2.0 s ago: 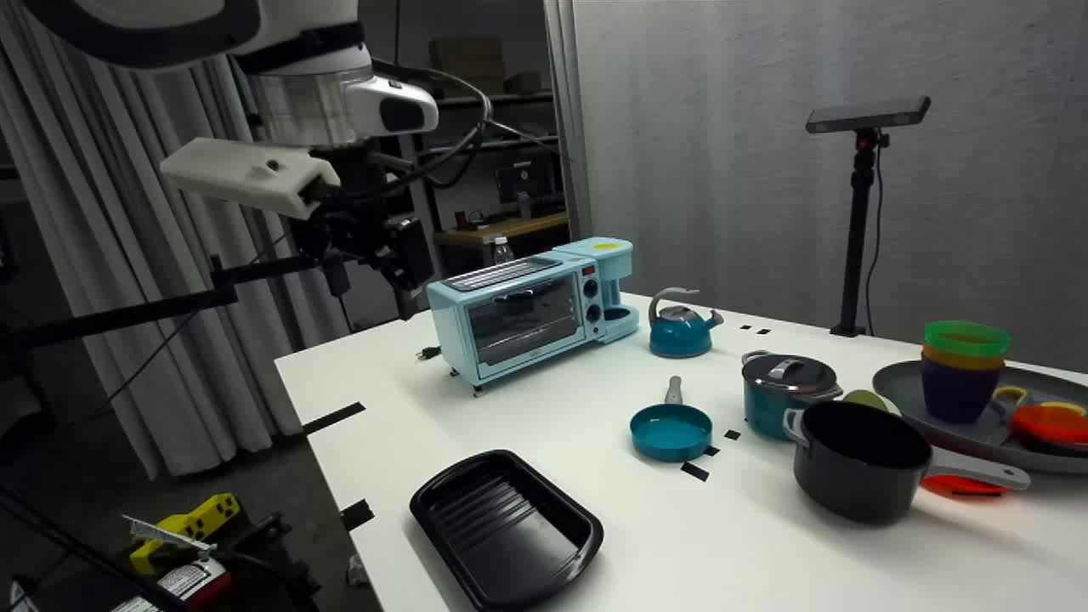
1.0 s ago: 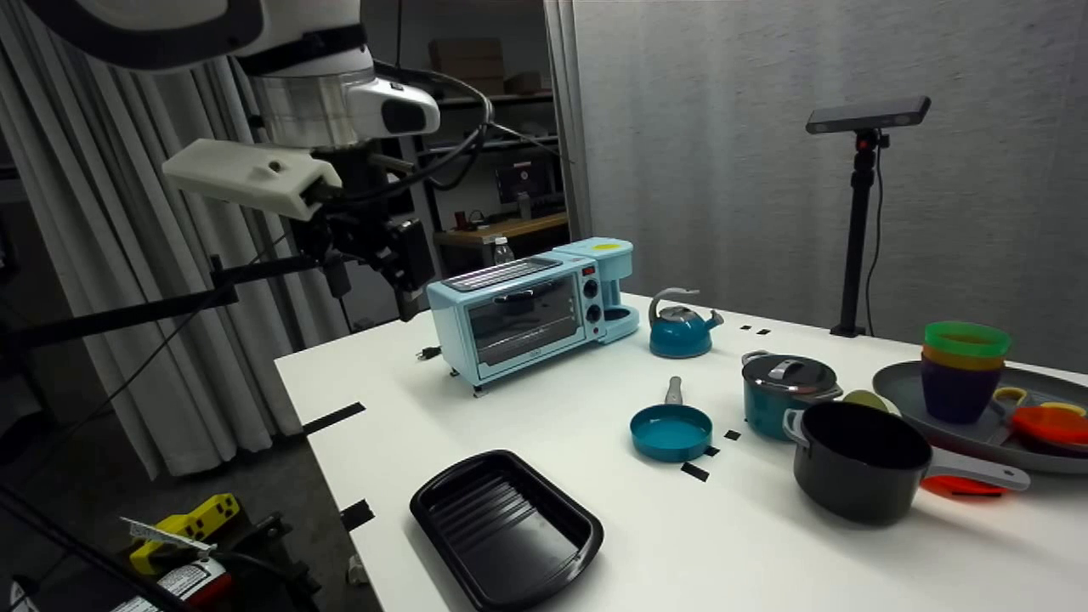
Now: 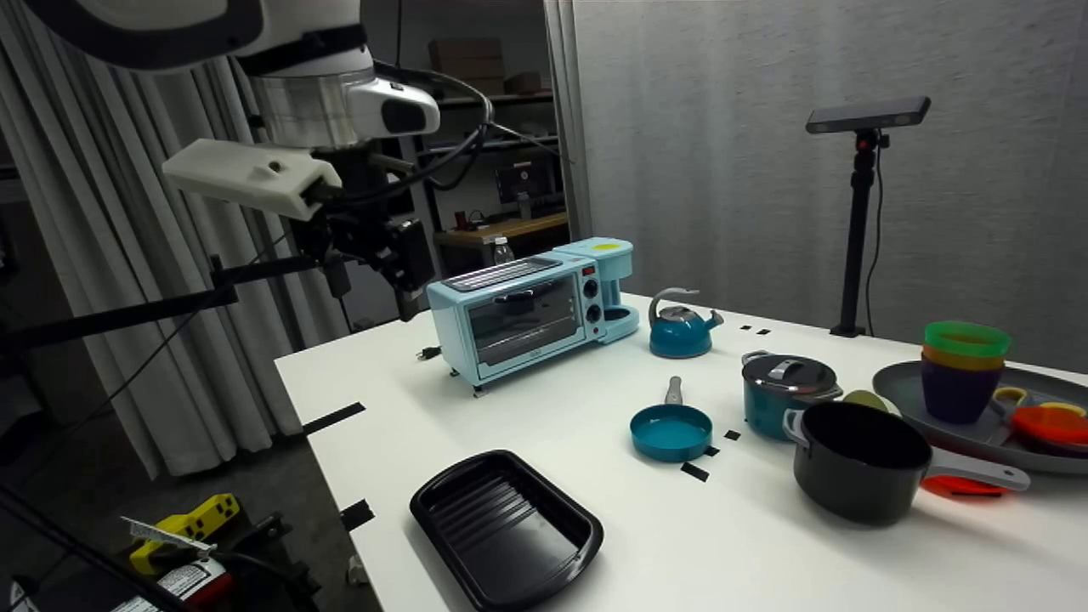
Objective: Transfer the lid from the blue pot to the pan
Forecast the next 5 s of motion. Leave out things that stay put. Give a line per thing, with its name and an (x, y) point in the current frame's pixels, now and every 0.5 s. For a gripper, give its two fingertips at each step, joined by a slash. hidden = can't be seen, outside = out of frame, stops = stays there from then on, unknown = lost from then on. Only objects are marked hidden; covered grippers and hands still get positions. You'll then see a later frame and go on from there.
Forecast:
gripper: (409, 315)/(346, 295) (435, 310)/(372, 300) (622, 196)/(533, 216) (657, 190)/(562, 212) (650, 196)/(557, 218) (614, 232)/(536, 246) (630, 241)/(566, 246) (638, 237)/(575, 242) (657, 248)/(595, 252) (702, 261)/(642, 266) (721, 261)/(662, 268)

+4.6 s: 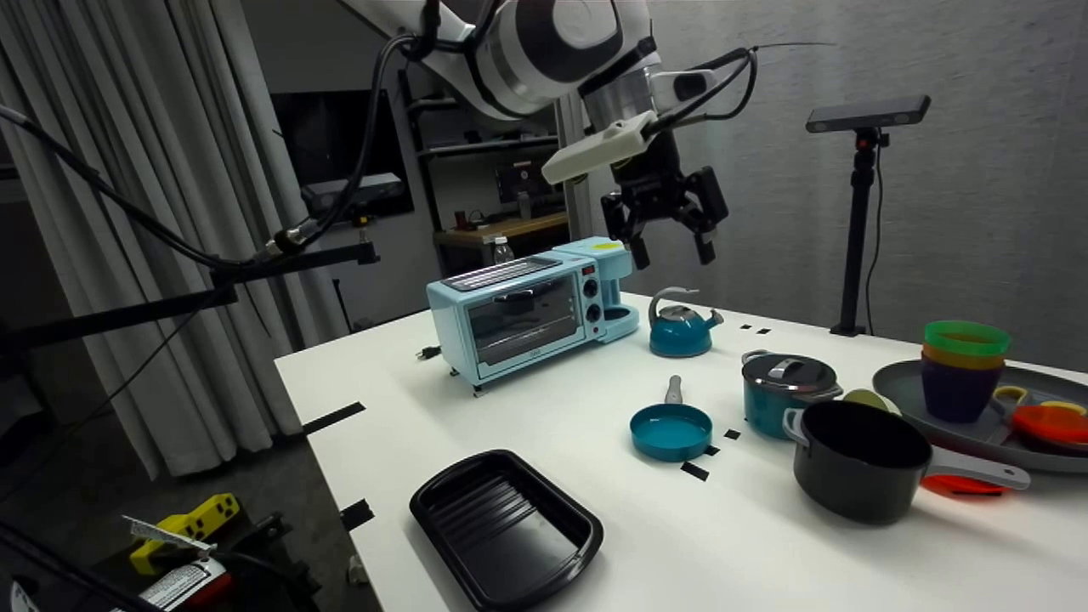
gripper: (708, 262)/(648, 267) (721, 261)/(662, 267) (721, 263)/(662, 269) (730, 276)/(672, 281) (739, 290)/(681, 294) (743, 301)/(685, 303) (769, 322)/(710, 321) (777, 335)/(718, 332) (790, 365)/(731, 358) (802, 360)/(743, 353) (803, 360)/(758, 355)

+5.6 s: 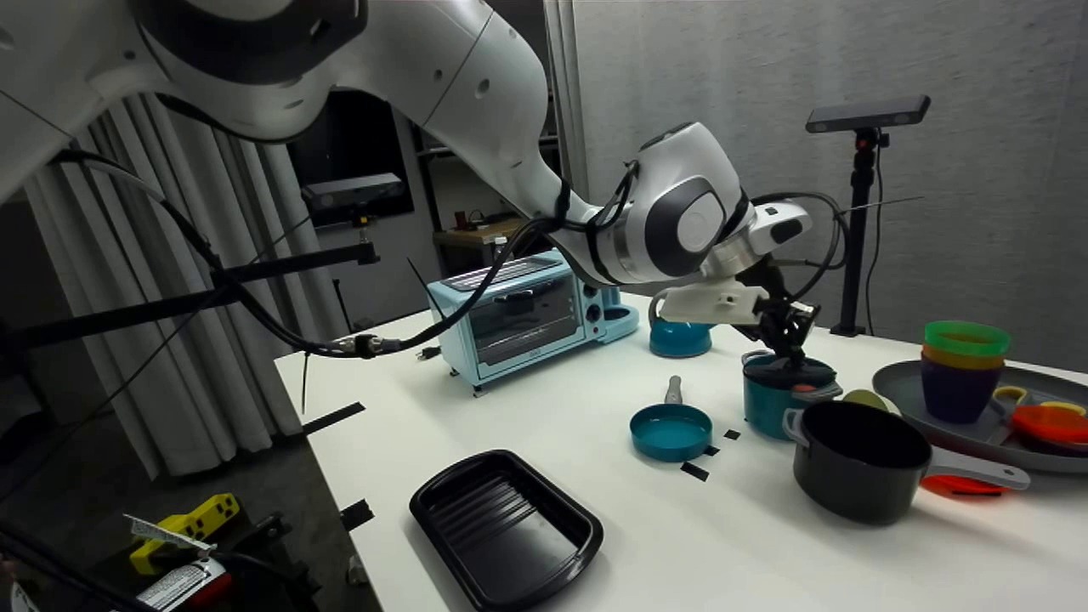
glass pot lid: (789, 369) (786, 351) (725, 369) (661, 389) (645, 397) (642, 402) (653, 414) (663, 419) stops
gripper: (797, 360)/(788, 359) (794, 344)/(785, 344) (739, 320)/(731, 320) (674, 373)/(666, 371) (640, 386)/(632, 384) (646, 386)/(639, 385) (658, 403)/(650, 401) (669, 404)/(661, 403) (684, 407)/(650, 400) (691, 404)/(641, 394) (690, 355)/(638, 350)

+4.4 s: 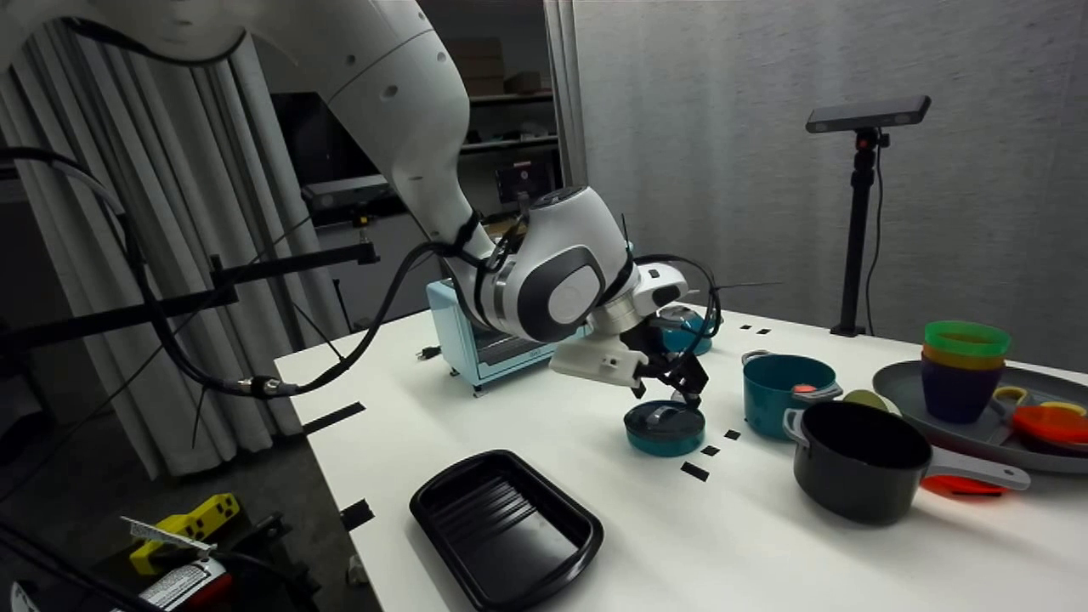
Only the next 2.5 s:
gripper: (691, 404)/(641, 394) (692, 371)/(640, 364) (675, 317)/(621, 316) (664, 315)/(609, 314) stops

